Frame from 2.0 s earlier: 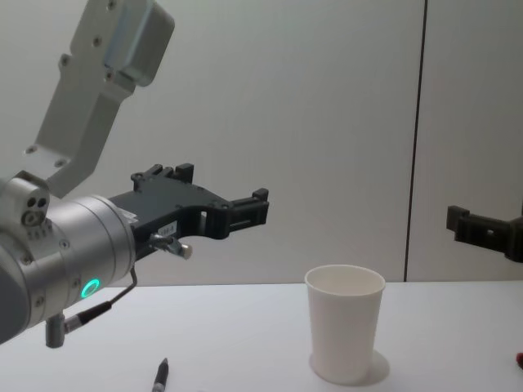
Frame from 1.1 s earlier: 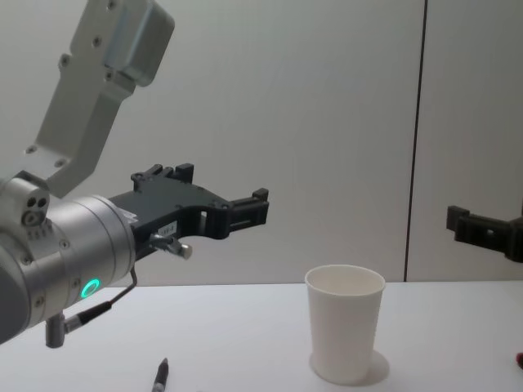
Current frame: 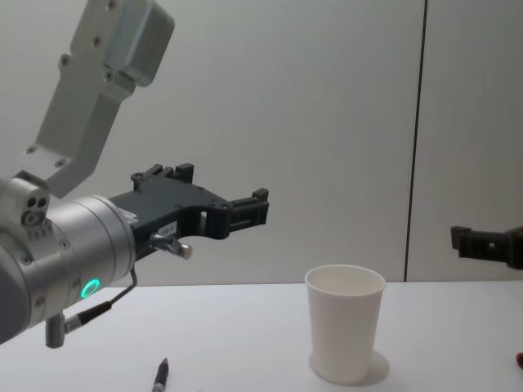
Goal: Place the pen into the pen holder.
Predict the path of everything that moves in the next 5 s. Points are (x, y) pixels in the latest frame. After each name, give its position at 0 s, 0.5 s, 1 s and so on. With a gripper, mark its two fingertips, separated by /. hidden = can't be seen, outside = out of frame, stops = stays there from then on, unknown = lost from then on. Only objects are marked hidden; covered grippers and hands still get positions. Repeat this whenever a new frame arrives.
right gripper: (458, 238)/(521, 226) (475, 250)/(521, 239) (488, 271)/(521, 262) (491, 297)/(521, 288) (493, 322)/(521, 314) (489, 328)/(521, 322) (486, 335)/(521, 330) (486, 344)/(521, 340) (485, 354)/(521, 349) (495, 356)/(521, 353) (513, 357)/(521, 355)

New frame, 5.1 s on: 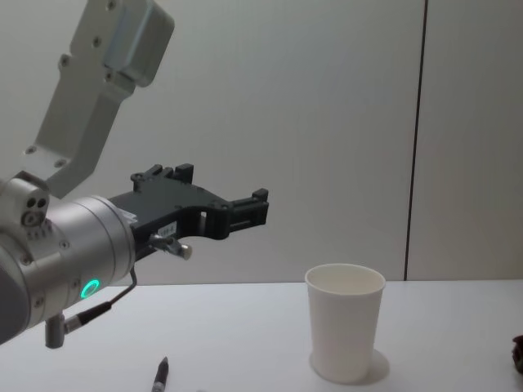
black marker with red ends: (521, 361) hidden hidden (518, 278) (501, 250) (462, 222) (418, 206) (390, 203) (363, 200) (355, 216) (346, 232)
right gripper: (516, 357)/(521, 355) (516, 340)/(521, 339) (512, 312)/(521, 310) (500, 260)/(514, 257) (473, 209)/(488, 205) (431, 167)/(447, 164) (391, 149)/(407, 146) (367, 147)/(382, 145) (342, 145)/(358, 143) (334, 161)/(350, 158) (326, 176)/(342, 173)

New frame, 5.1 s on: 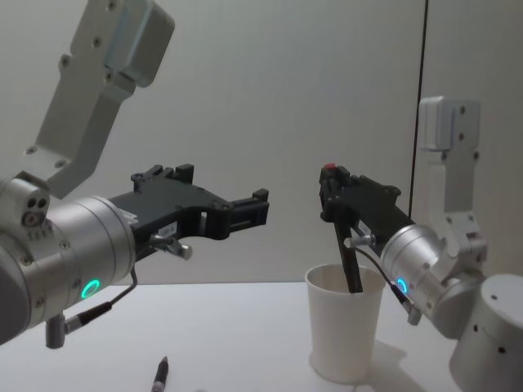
black marker with red ends: (345, 235) (339, 266) (333, 293) (328, 304) stops
left gripper: (186, 175)/(261, 204) (186, 175)/(261, 204) (186, 175)/(261, 204) (186, 175)/(261, 204) (186, 175)/(261, 204) (186, 175)/(261, 204) (186, 175)/(261, 204) (186, 175)/(261, 204) (186, 175)/(261, 204) (178, 197)/(253, 225) (169, 221)/(244, 248)
right gripper: (324, 179)/(340, 176) (321, 191)/(345, 187) (315, 201)/(353, 194) (319, 202)/(374, 194) (357, 201)/(418, 193) (416, 209)/(479, 199) (471, 219)/(521, 210) (504, 233)/(521, 224) (519, 241)/(521, 232) stops

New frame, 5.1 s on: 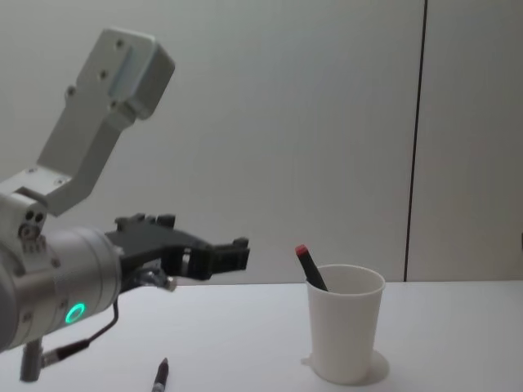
left gripper: (168, 226)/(243, 252) (150, 269)/(226, 290) (132, 309)/(209, 326) (112, 344)/(191, 360) (107, 372)/(185, 384) (114, 390)/(190, 390) (114, 390)/(190, 390) (115, 389)/(188, 390) (116, 386)/(186, 390) (120, 384)/(181, 390) (133, 389)/(169, 390)

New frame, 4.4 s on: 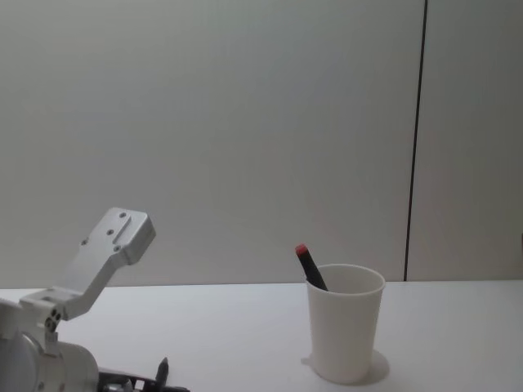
black and silver pen: (159, 389) (157, 389) (153, 390) (145, 390) (132, 362) (149, 319) (191, 277) (251, 246) (320, 236) (375, 245) (427, 257)
left gripper: (117, 383)/(184, 390) (131, 388)/(171, 390) (139, 390)/(160, 390) (141, 390)/(150, 390) (136, 354)/(145, 359) (152, 310)/(162, 315) (192, 266)/(203, 273) (250, 233)/(263, 239) (317, 224)/(330, 231) (371, 233)/(385, 242) (422, 246)/(436, 256)

